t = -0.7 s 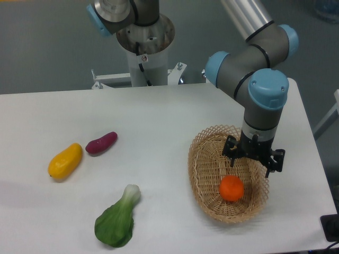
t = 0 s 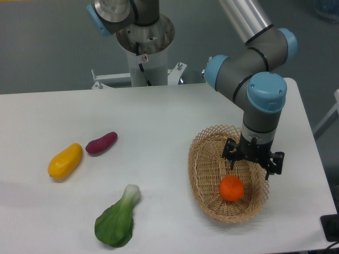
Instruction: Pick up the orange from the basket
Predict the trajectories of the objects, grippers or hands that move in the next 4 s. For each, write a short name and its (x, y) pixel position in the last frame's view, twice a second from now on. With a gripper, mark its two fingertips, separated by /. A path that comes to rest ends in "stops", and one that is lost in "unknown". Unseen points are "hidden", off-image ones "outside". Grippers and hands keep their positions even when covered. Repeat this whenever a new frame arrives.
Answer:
orange: (231, 188) (231, 188) (231, 189) (231, 189) (231, 190) (235, 186) (240, 179) (219, 176) (193, 175)
gripper: (266, 176)/(234, 167) (262, 189)/(230, 183) (249, 189)/(219, 183) (249, 190)/(219, 184) (244, 190)/(219, 185) (245, 191)/(227, 187) (259, 180)/(238, 177) (232, 175)/(209, 173) (201, 176)/(177, 174)

